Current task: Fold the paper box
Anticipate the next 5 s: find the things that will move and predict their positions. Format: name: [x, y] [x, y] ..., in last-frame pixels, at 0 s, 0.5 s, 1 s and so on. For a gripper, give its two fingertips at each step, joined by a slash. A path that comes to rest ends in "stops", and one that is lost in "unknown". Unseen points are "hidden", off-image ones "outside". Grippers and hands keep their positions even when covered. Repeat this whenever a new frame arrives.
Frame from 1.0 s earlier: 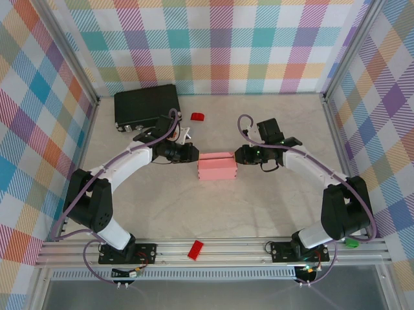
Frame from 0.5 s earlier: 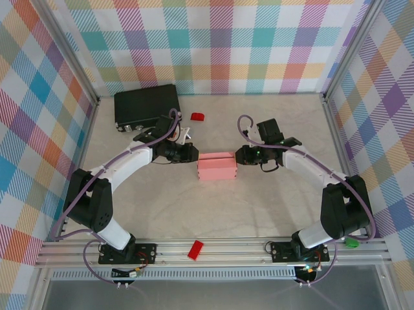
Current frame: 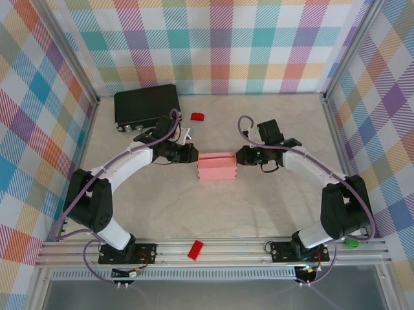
robot's left gripper: [197, 159]/[199, 159] [198, 159]/[199, 159] [198, 165]/[199, 165] [197, 167]/[199, 167] [197, 167]/[199, 167] [197, 167]/[199, 167] [194, 164]/[202, 165] [193, 157]/[203, 156] [195, 162]/[203, 161] [195, 164]/[203, 164] [196, 166]/[203, 165]

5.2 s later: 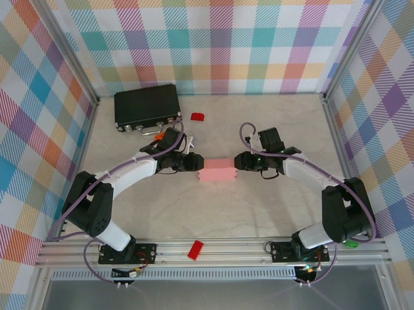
robot's left gripper: [197, 166]/[203, 166] [197, 167]/[203, 167] [196, 172]/[201, 173] [195, 180]/[201, 181] [173, 170]/[184, 171] [139, 152]/[155, 152] [124, 154]/[146, 153] [123, 155]/[145, 151] [131, 153]/[152, 151] stops
robot's right gripper: [234, 165]/[240, 165] [233, 169]/[238, 169] [232, 176]/[236, 175] [234, 185]/[239, 184] [253, 174]/[263, 173] [275, 154]/[287, 155] [284, 155]/[298, 157] [285, 151]/[301, 154] [281, 149]/[296, 150] [277, 147]/[298, 149] [276, 147]/[297, 149]

